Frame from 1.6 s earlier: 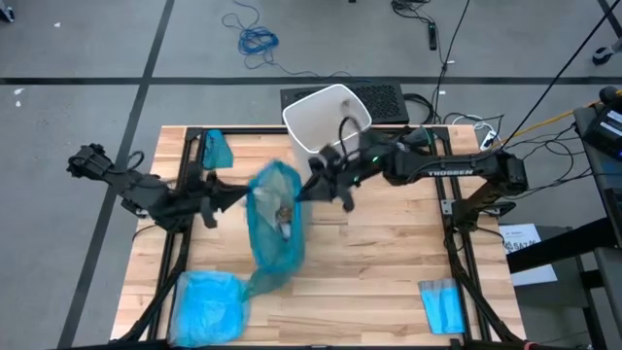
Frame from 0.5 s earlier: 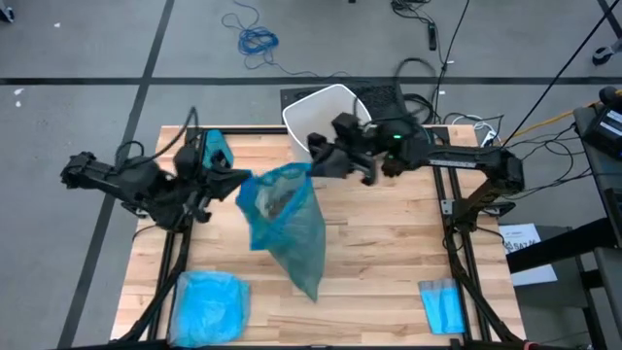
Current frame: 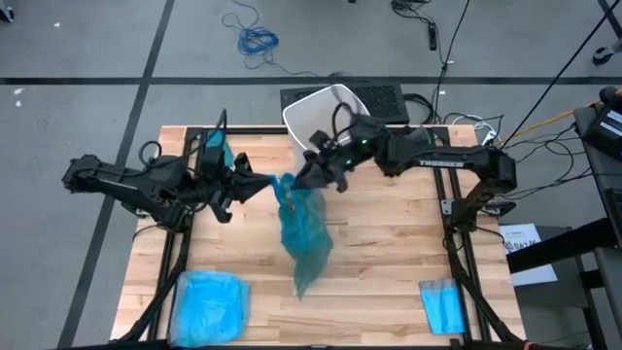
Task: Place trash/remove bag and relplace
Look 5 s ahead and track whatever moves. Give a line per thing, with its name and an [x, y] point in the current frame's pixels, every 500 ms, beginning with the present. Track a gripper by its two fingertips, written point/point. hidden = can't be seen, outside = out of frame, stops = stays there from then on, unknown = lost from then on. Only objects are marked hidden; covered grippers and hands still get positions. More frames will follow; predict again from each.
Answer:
blue trash bag: [304, 229] [296, 227] [289, 226] [291, 227] [295, 228] [300, 231] [305, 234] [309, 235] [308, 228] stops
robot's left gripper: [274, 180]/[274, 180] [274, 178]/[274, 178] [277, 180]/[277, 180] [278, 179]/[278, 179] [251, 189]/[251, 189] [256, 184]/[256, 184] [285, 185]/[285, 185] [290, 188]/[290, 189] [281, 170]/[281, 170] [278, 167]/[279, 178] [275, 169]/[273, 181]
robot's right gripper: [293, 185]/[293, 185] [294, 185]/[287, 184] [300, 169]/[294, 170] [299, 176]/[297, 177] [313, 162]/[313, 162] [305, 174]/[305, 174] [296, 176]/[296, 176] [293, 176]/[293, 176] [292, 165]/[292, 165] stops

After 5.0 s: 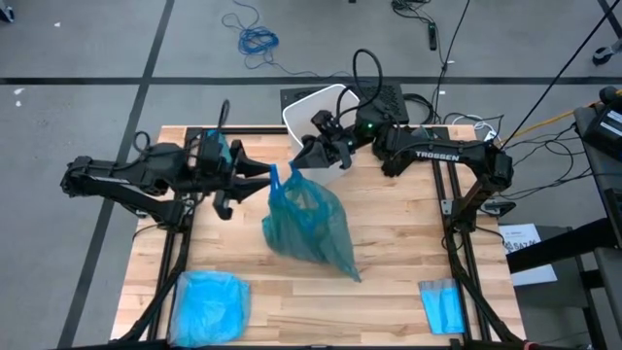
robot's left gripper: [275, 169]/[273, 181] [276, 178]/[273, 190] [271, 180]/[272, 191] [271, 188]/[274, 200] [265, 192]/[268, 208] [268, 202]/[271, 218] [275, 185]/[282, 200] [273, 169]/[281, 184] [285, 162]/[292, 177] [276, 165]/[281, 180] [273, 187]/[278, 202]
robot's right gripper: [292, 164]/[292, 164] [293, 165]/[293, 165] [293, 165]/[293, 165] [294, 153]/[294, 153] [295, 150]/[295, 150] [295, 149]/[295, 149] [294, 146]/[294, 146] [293, 155]/[293, 155] stops

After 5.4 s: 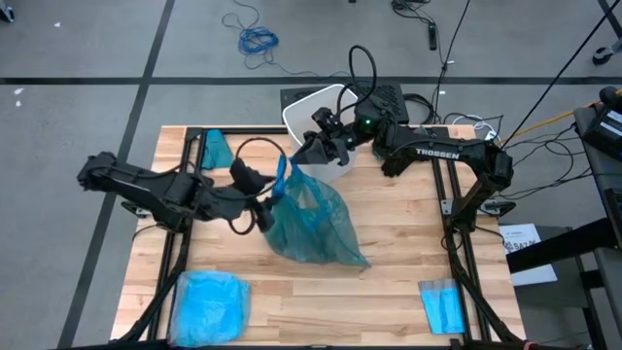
blue trash bag: [310, 220] [309, 217] [310, 221] [310, 221] [310, 218] [309, 215] [309, 217] [309, 218] [310, 218] [305, 206] [272, 203]
robot's left gripper: [277, 179]/[286, 193] [275, 158]/[286, 172] [284, 158]/[294, 171] [288, 162]/[289, 164] [279, 154]/[279, 154] [290, 163]/[290, 163] [294, 161]/[297, 168] [293, 156]/[300, 168] [305, 158]/[307, 163] [287, 146]/[287, 146] [255, 134]/[255, 134]
robot's right gripper: [292, 160]/[292, 160] [292, 164]/[292, 164] [291, 166]/[291, 166] [292, 167]/[292, 167] [292, 164]/[292, 164] [292, 164]/[292, 164] [292, 166]/[292, 166] [293, 176]/[293, 176] [293, 175]/[293, 175] [299, 155]/[295, 153] [295, 150]/[289, 147]

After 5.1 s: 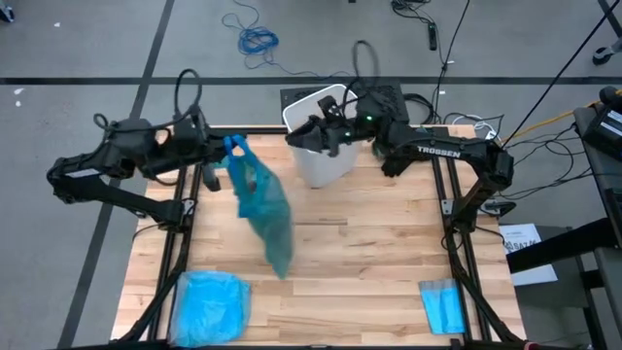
blue trash bag: [261, 204] [233, 216] [258, 208] [261, 207] [263, 206] [262, 207] [260, 206] [249, 206] [225, 214] [225, 218] [255, 204]
white plastic bin: [327, 134] [327, 134] [327, 134] [335, 142] [350, 149] [368, 149] [364, 153] [361, 156] stops
robot's left gripper: [247, 135]/[247, 135] [240, 139]/[240, 139] [240, 143]/[240, 143] [240, 144]/[240, 144] [241, 149]/[241, 149] [236, 150]/[236, 150] [236, 149]/[236, 149] [213, 132]/[213, 132] [213, 147]/[213, 147] [228, 144]/[228, 144] [244, 127]/[244, 127]
robot's right gripper: [289, 140]/[286, 138] [313, 117]/[313, 117] [357, 99]/[362, 96] [350, 110]/[359, 106] [379, 132]/[379, 132] [400, 135]/[400, 135] [392, 129]/[399, 126] [368, 111]/[372, 105] [321, 150]/[323, 146] [317, 152]/[318, 149] [300, 162]/[301, 158]

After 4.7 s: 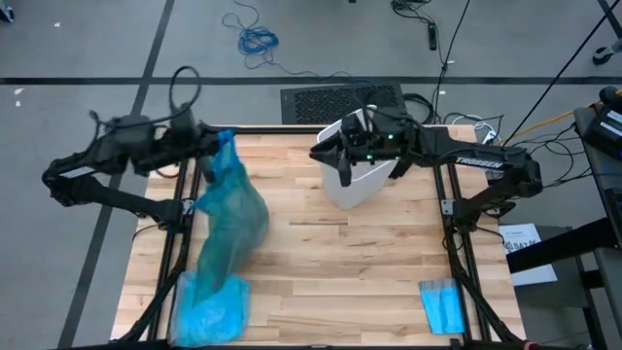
blue trash bag: [230, 216] [272, 196] [258, 200] [251, 202] [251, 202] [251, 202] [250, 202] [249, 202] [245, 202] [227, 219] [231, 224]
white plastic bin: [361, 156] [360, 156] [360, 158] [366, 156] [379, 155] [386, 154] stops
robot's left gripper: [241, 133]/[241, 133] [243, 143]/[243, 143] [203, 163]/[203, 163] [193, 158]/[193, 158] [192, 157]/[192, 157] [192, 156]/[192, 156] [191, 158]/[191, 158] [192, 160]/[192, 160] [212, 155]/[212, 155] [219, 172]/[219, 172] [242, 146]/[242, 146]
robot's right gripper: [310, 155]/[311, 151] [301, 164]/[302, 160] [285, 193]/[286, 191] [287, 188]/[288, 187] [316, 160]/[317, 159] [307, 180]/[308, 180] [288, 206]/[288, 206] [270, 211]/[270, 211] [261, 214]/[261, 214] [266, 209]/[266, 209] [269, 209]/[269, 209]

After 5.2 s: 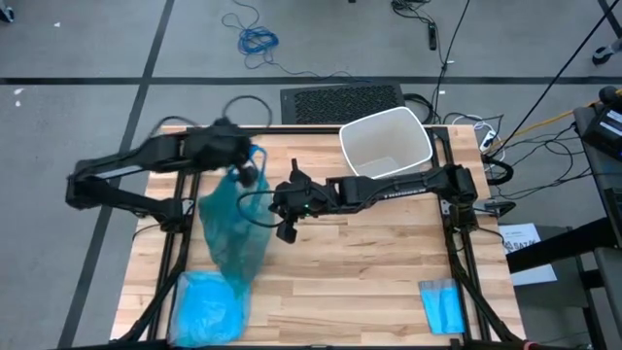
blue trash bag: [235, 222] [245, 196] [255, 192] [264, 185] [272, 169] [279, 175] [278, 190] [277, 204] [274, 210] [271, 211] [269, 212]
robot's left gripper: [256, 146]/[256, 146] [260, 107]/[260, 107] [273, 115]/[273, 115] [287, 115]/[287, 115] [276, 105]/[276, 105] [274, 109]/[274, 109] [267, 88]/[267, 88] [219, 179]/[219, 179] [221, 186]/[221, 186] [224, 168]/[224, 168] [225, 170]/[225, 170]
robot's right gripper: [269, 209]/[269, 209] [275, 213]/[275, 213] [270, 202]/[270, 202] [274, 216]/[274, 216] [275, 217]/[275, 217] [281, 204]/[281, 204] [293, 187]/[293, 187] [295, 201]/[295, 201] [286, 221]/[286, 221] [284, 216]/[284, 216] [284, 207]/[284, 207]

